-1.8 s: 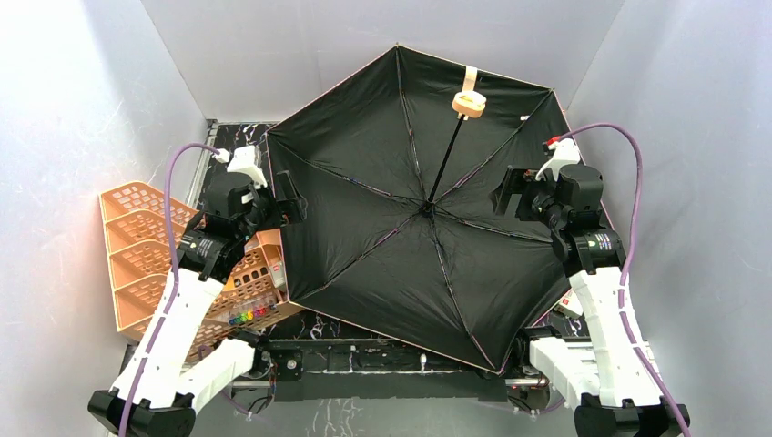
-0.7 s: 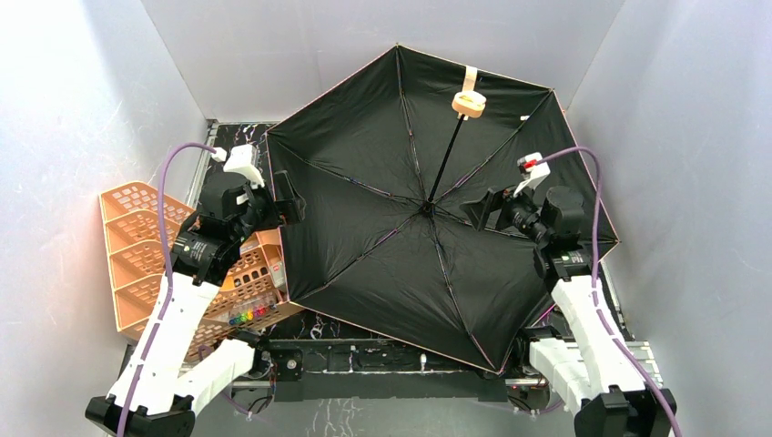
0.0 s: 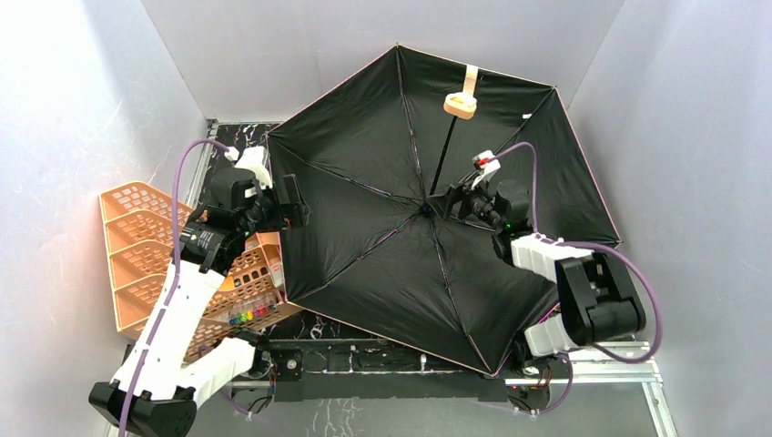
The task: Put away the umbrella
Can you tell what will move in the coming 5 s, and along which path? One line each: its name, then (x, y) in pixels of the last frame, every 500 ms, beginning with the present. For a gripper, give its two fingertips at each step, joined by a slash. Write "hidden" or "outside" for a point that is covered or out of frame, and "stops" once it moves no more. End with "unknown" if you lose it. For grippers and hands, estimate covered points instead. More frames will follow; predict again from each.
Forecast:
beige umbrella with black lining: (431, 208) (431, 208) (432, 209) (450, 169) (470, 125) (461, 108) (449, 99) (449, 99) (443, 99) (432, 97) (430, 98)
robot's left gripper: (270, 212)/(308, 207) (265, 208)/(304, 206) (269, 211)/(307, 208) (277, 195)/(314, 190) (283, 160)/(319, 156) (297, 154)/(330, 153) (330, 182)/(356, 182) (365, 196)/(381, 198) (377, 200)/(378, 201) stops
robot's right gripper: (428, 196)/(449, 186) (414, 191)/(431, 180) (421, 185)/(424, 183) (426, 169)/(429, 167) (440, 115)/(442, 112) (416, 98)/(416, 95) (407, 91)/(407, 88) (407, 91)/(407, 88) (408, 95)/(408, 93) (420, 138)/(434, 111) (424, 159)/(452, 145)

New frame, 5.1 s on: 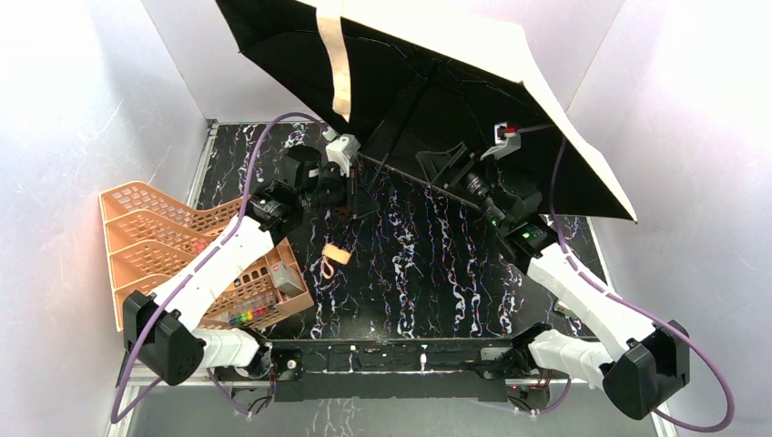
beige umbrella with black lining: (429, 99) (416, 105) (413, 106) (411, 106) (414, 109) (416, 111) (419, 125) (408, 142) (386, 125) (375, 115) (378, 117)
robot's left gripper: (377, 204)/(379, 205) (381, 214)/(383, 215) (381, 216)/(383, 216) (379, 218)/(381, 219) (375, 209)/(387, 215) (401, 169)/(411, 176) (424, 167)/(425, 167) (415, 165)/(417, 166) (400, 168)/(402, 168) (396, 173)/(399, 173) (399, 180)/(402, 180)
robot's right gripper: (419, 152)/(440, 153) (404, 125)/(416, 136) (402, 116)/(407, 121) (402, 116)/(403, 117) (405, 119)/(406, 119) (393, 125)/(392, 126) (397, 123)/(397, 123) (413, 131)/(414, 130) (408, 159)/(421, 158) (388, 154)/(406, 150) (388, 120)/(406, 125)

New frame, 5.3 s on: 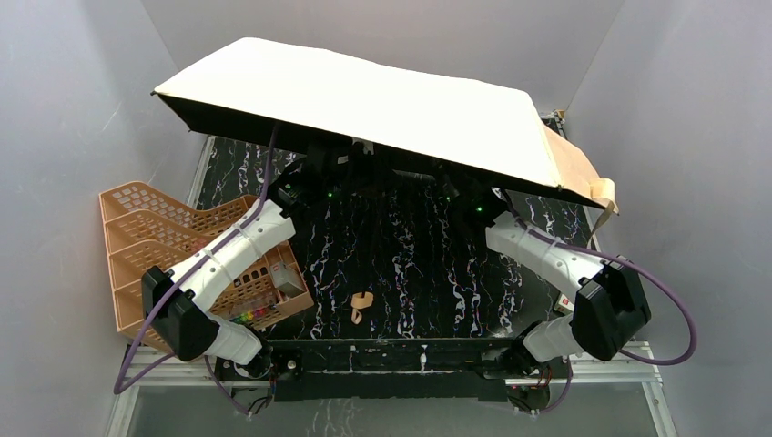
beige umbrella with black lining: (381, 121) (381, 123) (382, 126) (388, 135) (403, 145) (418, 124) (440, 124) (535, 119) (432, 151) stops
robot's left gripper: (399, 180)/(402, 180) (399, 181)/(402, 181) (399, 180)/(401, 180) (396, 183)/(399, 184) (396, 193)/(399, 193) (369, 216)/(390, 224) (368, 256)/(382, 262) (385, 244)/(387, 245) (402, 215)/(404, 216) (397, 208)/(403, 211) (375, 225)/(400, 237)
robot's right gripper: (389, 117)/(405, 123) (395, 109)/(406, 117) (394, 105)/(397, 107) (393, 126)/(395, 127) (398, 146)/(400, 147) (418, 132)/(420, 134) (430, 116)/(431, 119) (446, 107)/(449, 109) (420, 159)/(422, 161) (411, 171)/(413, 173) (413, 180)/(415, 182)

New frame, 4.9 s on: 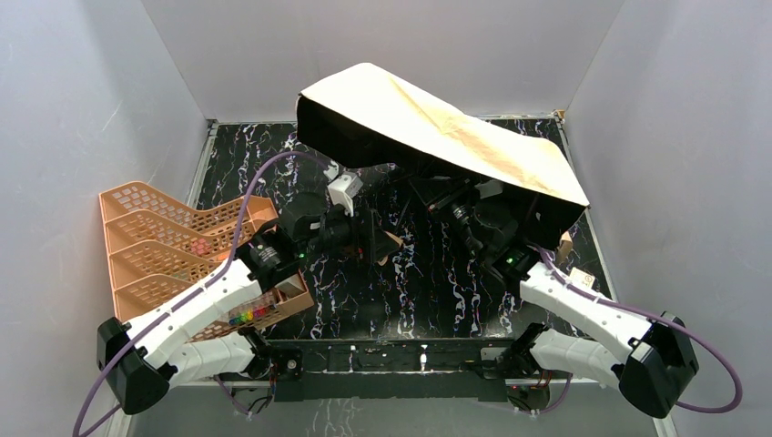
beige umbrella with black lining: (437, 152) (437, 152) (435, 153) (433, 155) (434, 166) (422, 183) (420, 182) (393, 194) (397, 203) (426, 209) (438, 212)
robot's left gripper: (376, 234)/(399, 244) (388, 238)/(400, 244) (393, 243)/(399, 245) (388, 235)/(396, 238) (380, 239)/(388, 242) (380, 222)/(388, 225) (375, 205)/(384, 208) (342, 231)/(352, 233) (369, 254)/(379, 255) (385, 247)/(395, 248) (384, 242)/(394, 243)
robot's right gripper: (412, 179)/(415, 182) (411, 179)/(413, 182) (413, 180)/(415, 182) (404, 182)/(407, 184) (398, 188)/(400, 191) (382, 209)/(384, 212) (375, 188)/(378, 191) (340, 215)/(343, 218) (372, 238)/(374, 242) (408, 239)/(415, 253) (418, 273)/(430, 287)

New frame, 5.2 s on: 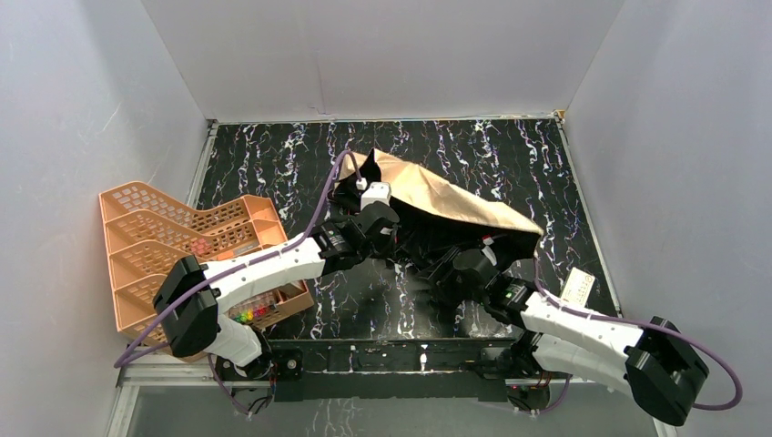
beige umbrella with black lining: (434, 212) (432, 217) (436, 233) (439, 237) (439, 237) (439, 239) (437, 242) (426, 246) (409, 248) (404, 241) (404, 242)
robot's left gripper: (384, 242)/(393, 242) (383, 244)/(393, 245) (394, 257)/(416, 263) (368, 195)/(398, 202) (355, 139)/(378, 140) (349, 196)/(367, 198) (358, 211)/(372, 213) (383, 234)/(395, 237) (376, 224)/(390, 225) (342, 204)/(354, 204) (342, 222)/(343, 222)
robot's right gripper: (418, 274)/(430, 289) (424, 262)/(439, 273) (424, 222)/(445, 225) (486, 193)/(511, 200) (503, 224)/(525, 236) (534, 237)/(539, 240) (515, 248)/(515, 248) (451, 249)/(451, 249) (428, 227)/(433, 228) (487, 217)/(487, 217) (473, 242)/(473, 242)

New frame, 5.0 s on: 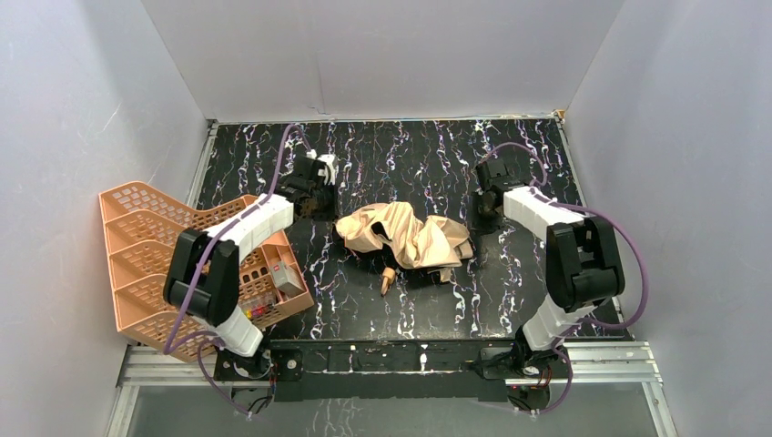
robot's left gripper: (339, 217)/(340, 217) (352, 230)/(353, 230) (396, 244)/(397, 244) (413, 215)/(417, 217) (345, 184)/(362, 185) (343, 236)/(363, 236) (351, 235)/(371, 235) (340, 235)/(362, 234) (339, 240)/(360, 238) (342, 241)/(363, 241) (347, 245)/(370, 246)
robot's right gripper: (476, 233)/(476, 233) (451, 246)/(451, 246) (421, 260)/(421, 260) (420, 267)/(423, 268) (429, 263)/(447, 262) (422, 276)/(445, 269) (407, 261)/(425, 249) (387, 262)/(395, 237) (392, 255)/(394, 250) (396, 205)/(396, 205) (411, 205)/(411, 205)

